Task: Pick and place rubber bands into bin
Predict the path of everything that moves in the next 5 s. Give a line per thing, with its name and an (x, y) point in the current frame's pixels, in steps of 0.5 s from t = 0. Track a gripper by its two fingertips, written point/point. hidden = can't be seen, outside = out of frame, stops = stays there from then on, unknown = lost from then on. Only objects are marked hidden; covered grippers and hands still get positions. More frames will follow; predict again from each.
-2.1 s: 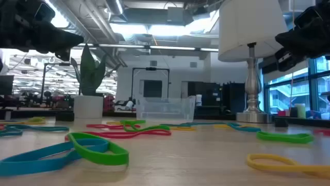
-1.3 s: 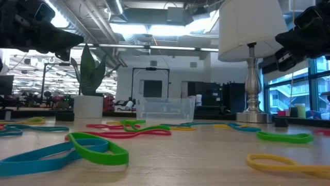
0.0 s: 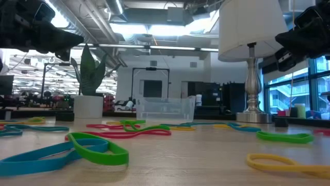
yellow rubber band: (230, 126) (230, 126) (230, 126) (230, 126) (230, 126) (231, 126) (232, 119) (230, 100) (210, 70) (177, 65) (167, 101)
blue rubber band: (243, 128) (243, 128) (243, 128) (243, 128) (243, 128) (243, 128) (242, 124) (236, 122) (231, 127) stops
robot's right gripper: (278, 37)/(276, 39) (277, 29)/(275, 31) (264, 39)/(264, 40) (240, 47)/(240, 47) (247, 95)/(243, 95) (254, 128)/(242, 125) (256, 129)/(256, 129) (238, 70)/(238, 70) (212, 39)/(212, 39) (169, 43)/(169, 43) (166, 101)/(167, 101)

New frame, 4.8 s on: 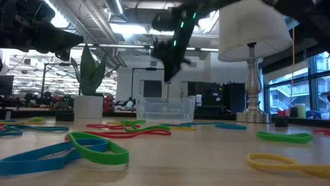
yellow rubber band: (167, 95) (167, 111) (167, 117) stops
small black block: (64, 117) (64, 117) (64, 117) (64, 117) (64, 117) (64, 117) (64, 117) (64, 117) (64, 117) (64, 117) (71, 114)
robot's left gripper: (83, 40)/(83, 40) (83, 40)/(83, 40) (83, 40)/(83, 40) (83, 40)/(83, 40) (83, 40)/(83, 40) (83, 39)/(83, 38) (85, 39)/(85, 39) (92, 62)/(92, 62) (74, 94)/(74, 94) (69, 110)/(79, 112) (54, 123)/(68, 127)
robot's right gripper: (165, 84)/(165, 84) (164, 101)/(168, 101) (161, 94)/(168, 95) (160, 83)/(164, 84) (177, 48)/(177, 48) (213, 49)/(213, 49) (251, 92)/(251, 92) (260, 103)/(260, 103) (253, 91)/(253, 92) (257, 91)/(257, 92) (257, 92)/(257, 92)

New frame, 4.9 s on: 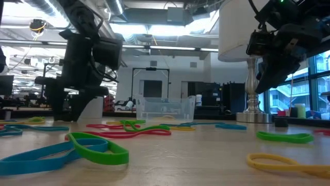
small black block: (64, 117) (98, 103) (131, 90) (164, 76) (164, 106) (164, 114) stops
robot's left gripper: (53, 122)/(69, 126) (64, 120)/(64, 120) (126, 76)/(126, 76) (168, 77)/(169, 77) (165, 112)/(167, 112) (163, 102)/(170, 101) (173, 69)/(176, 67) (180, 64)/(180, 64) (131, 58)/(131, 58) (93, 56)/(93, 56) (87, 44)/(87, 44)
robot's right gripper: (257, 92)/(257, 92) (256, 91)/(256, 91) (256, 91)/(256, 92) (253, 91)/(253, 92) (251, 92)/(251, 92) (250, 93)/(250, 93) (251, 93)/(251, 93) (250, 92)/(250, 92) (229, 71)/(229, 71) (196, 87)/(198, 87) (189, 116)/(199, 117)

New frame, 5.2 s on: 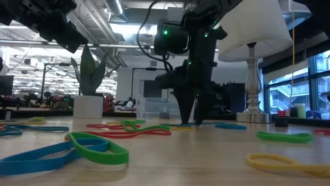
thin blue rubber band: (178, 125) (179, 125) (180, 91) (168, 71) (175, 89) (177, 108) (176, 116) stops
robot's left gripper: (87, 43)/(87, 43) (87, 43)/(87, 43) (87, 43)/(87, 43) (87, 43)/(87, 43) (87, 43)/(87, 43) (87, 43)/(87, 43) (87, 43)/(87, 43) (89, 43)/(89, 43) (107, 38)/(107, 38) (70, 80)/(71, 80) (35, 111)/(48, 112)
robot's right gripper: (184, 125)/(196, 126) (191, 128)/(192, 128) (185, 80)/(185, 80) (174, 62)/(174, 62) (176, 77)/(176, 77) (175, 97)/(178, 97) (174, 81)/(179, 82) (200, 60)/(202, 62) (246, 82)/(246, 82) (261, 77)/(261, 78) (262, 75)/(261, 76)

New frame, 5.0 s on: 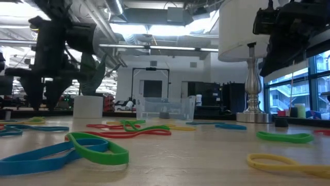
green rubber band: (37, 119) (50, 116) (63, 113) (121, 84) (156, 82) (154, 98) (154, 108) (154, 111) (154, 115) stops
robot's left gripper: (35, 111)/(48, 112) (27, 124)/(32, 124) (64, 110)/(64, 110) (133, 71)/(133, 71) (161, 79)/(161, 79) (154, 94)/(154, 94) (155, 102)/(156, 102) (150, 103)/(151, 103) (155, 66)/(157, 65) (144, 60)/(144, 60) (118, 66)/(118, 66)
robot's right gripper: (262, 75)/(261, 76) (261, 75)/(261, 75) (260, 74)/(260, 74) (257, 71)/(257, 72) (253, 68)/(253, 68) (247, 67)/(247, 68) (236, 67)/(236, 67) (234, 68)/(234, 68) (235, 69)/(235, 69) (239, 71)/(239, 71) (250, 69)/(250, 69)

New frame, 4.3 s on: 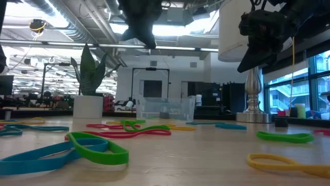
yellow rubber band: (180, 128) (180, 128) (180, 128) (180, 128) (176, 115) (172, 102) (170, 88) (173, 71) (175, 81) (176, 106) (175, 115)
robot's left gripper: (154, 49)/(154, 49) (131, 72)/(131, 72) (95, 60)/(95, 60) (84, 58)/(84, 58) (84, 58)/(84, 58) (84, 58)/(84, 58) (85, 58)/(85, 58) (89, 60)/(89, 60) (92, 61)/(92, 61) stops
robot's right gripper: (238, 71)/(238, 72) (246, 68)/(246, 68) (238, 67)/(238, 67) (181, 86)/(184, 86) (161, 119)/(170, 120) (170, 138)/(171, 138) (172, 66)/(172, 66) (176, 51)/(176, 51) (175, 83)/(175, 83) (175, 95)/(178, 95) (177, 76)/(178, 77)

